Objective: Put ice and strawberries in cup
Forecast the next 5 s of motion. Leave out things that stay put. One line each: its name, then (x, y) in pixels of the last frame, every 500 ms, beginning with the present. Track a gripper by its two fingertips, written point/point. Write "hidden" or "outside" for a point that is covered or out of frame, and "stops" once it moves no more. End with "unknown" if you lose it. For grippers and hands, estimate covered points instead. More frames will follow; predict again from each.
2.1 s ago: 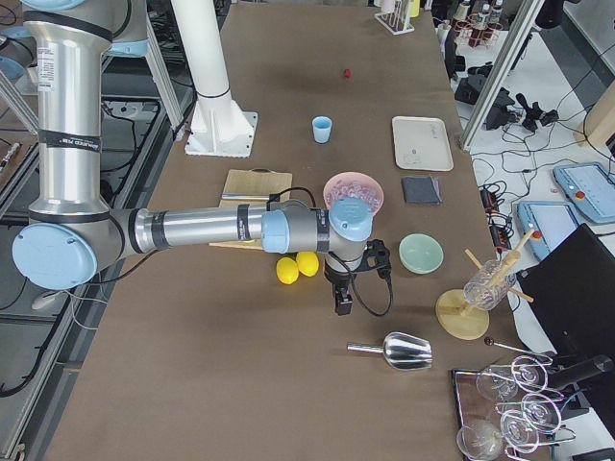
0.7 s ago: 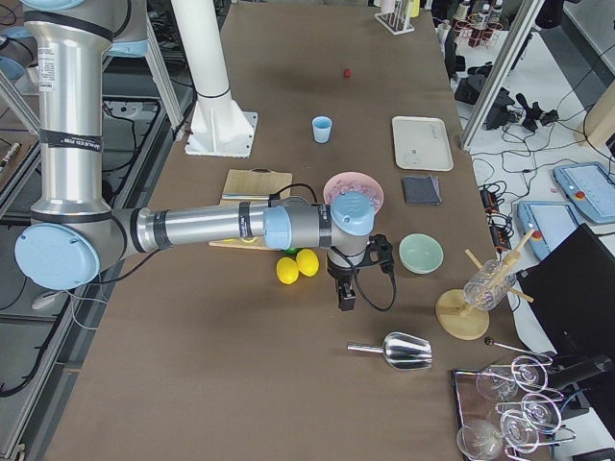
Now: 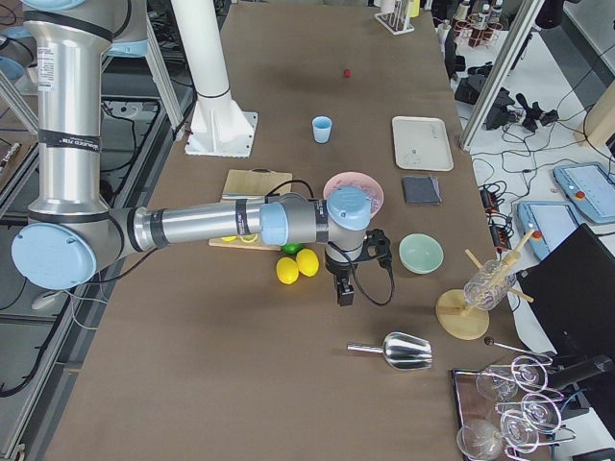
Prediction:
clear ice cube: hidden hidden hidden hidden (353, 201) (353, 201) (353, 201) (353, 201) (352, 197) (344, 166) (337, 144)
robot's right gripper: (333, 270)/(341, 301) (332, 265)/(340, 296) (335, 259)/(345, 289) (346, 232)/(360, 257) (350, 187)/(364, 207) (343, 176)/(357, 189) (349, 187)/(361, 198) (349, 192)/(361, 202) (349, 195)/(357, 201) (349, 179)/(354, 183) (326, 127)/(328, 132)

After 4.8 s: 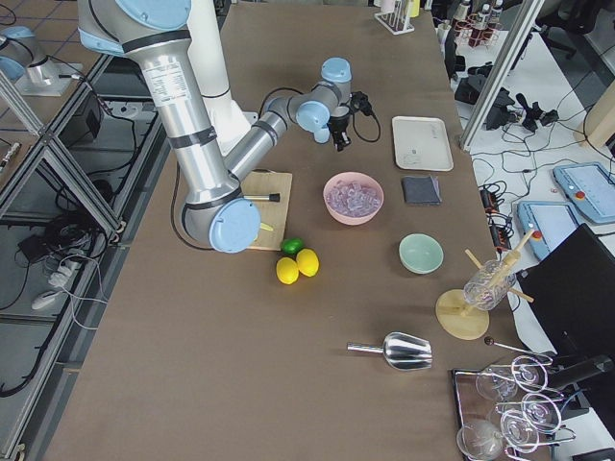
clear ice cube: (340, 148) (333, 139) (325, 129) (318, 120) hidden hidden hidden hidden hidden hidden hidden
robot's right gripper: (338, 147)/(341, 152) (314, 113)/(316, 118) (313, 111)/(314, 115) (316, 112)/(317, 117) (324, 107)/(326, 122) (343, 133)/(347, 149) (342, 164)/(347, 179) (338, 184)/(346, 197) (334, 193)/(342, 205) (331, 199)/(338, 210) (328, 203)/(333, 211)

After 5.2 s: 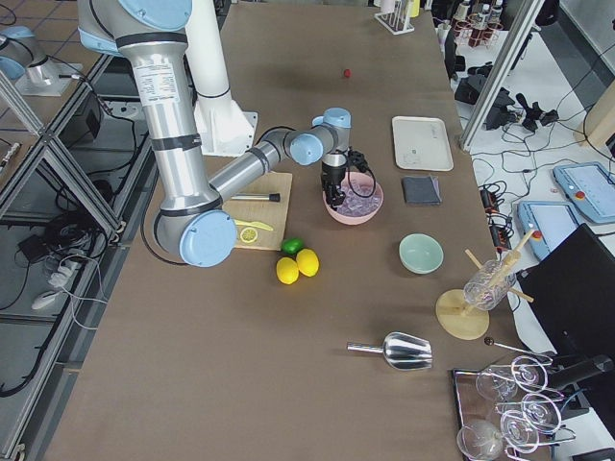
clear ice cube: (334, 206) (335, 188) (335, 170) (334, 152) (326, 135) (319, 117) hidden hidden hidden hidden hidden
robot's right gripper: (329, 205)/(332, 209) (331, 204)/(334, 208) (332, 189)/(335, 194) (333, 145)/(336, 150) (320, 112)/(321, 117) (316, 110)/(317, 115) (316, 108)/(316, 114) (315, 105)/(316, 115) (321, 108)/(323, 119) (336, 124)/(337, 138) (344, 143)/(348, 155)

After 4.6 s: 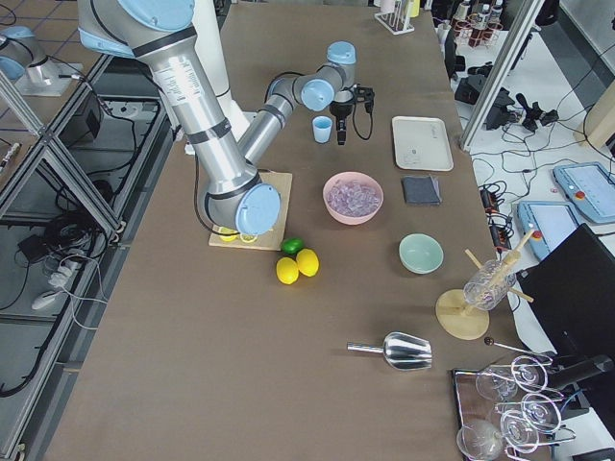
clear ice cube: (341, 208) (341, 208) (341, 208) (341, 208) (341, 208) (341, 208) (341, 208) (341, 201) (340, 170) (332, 145) (320, 125)
robot's right gripper: (340, 129)/(340, 143) (345, 151)/(352, 163) (346, 177)/(355, 187) (342, 193)/(352, 203) (337, 200)/(347, 209) (336, 202)/(346, 210) (337, 204)/(345, 211) (341, 207)/(344, 210) (345, 177)/(348, 180) (328, 125)/(329, 128) (317, 117)/(317, 121)

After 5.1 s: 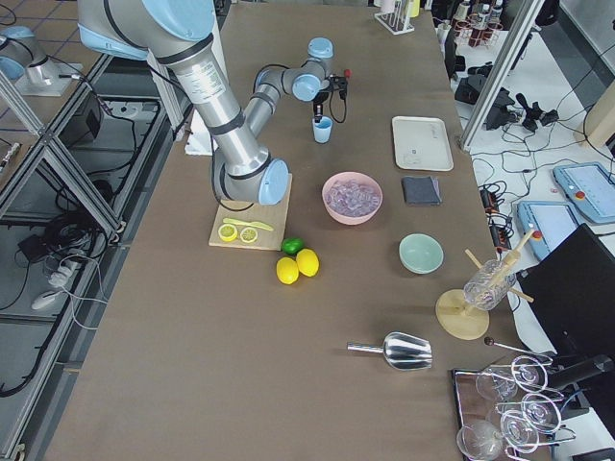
red strawberry: (347, 73) hidden hidden hidden hidden (347, 73) (346, 71) (344, 69) (336, 80) (324, 97) (319, 109)
robot's left gripper: outside outside/(343, 2) (350, 28)/(350, 34) (352, 50)/(350, 56) (353, 65)/(350, 72) (350, 67)/(348, 73) (348, 68)/(346, 72) (343, 64)/(343, 66) (342, 76)/(342, 77) (324, 95)/(326, 97) (318, 108)/(319, 110)
robot's right gripper: (316, 117)/(316, 121) (318, 114)/(318, 122) (329, 112)/(330, 131) (331, 137)/(334, 158) (331, 153)/(335, 174) (330, 155)/(335, 176) (330, 155)/(335, 177) (330, 154)/(335, 176) (332, 163)/(337, 185) (331, 191)/(340, 215) (329, 203)/(339, 227)

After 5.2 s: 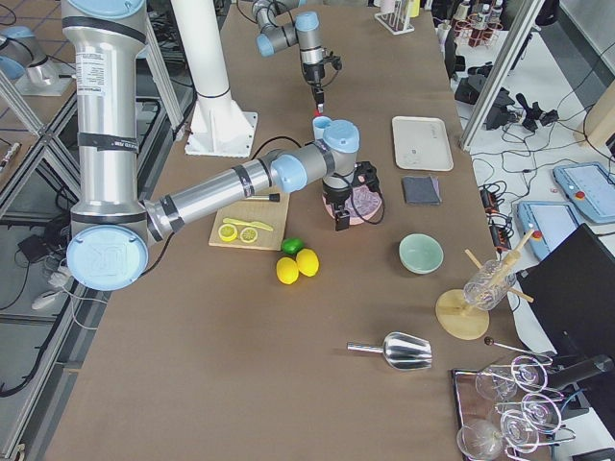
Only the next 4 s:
robot's left gripper: (318, 110)/(320, 112) (321, 100)/(325, 106) (340, 58)/(341, 68) (357, 10)/(352, 21) outside outside stops
robot's right gripper: (329, 205)/(339, 229) (329, 205)/(339, 229) (332, 218)/(343, 243) (337, 248)/(349, 276) (333, 278)/(344, 308) (332, 284)/(343, 315) (329, 285)/(340, 316) (328, 288)/(338, 318) (326, 289)/(336, 320)

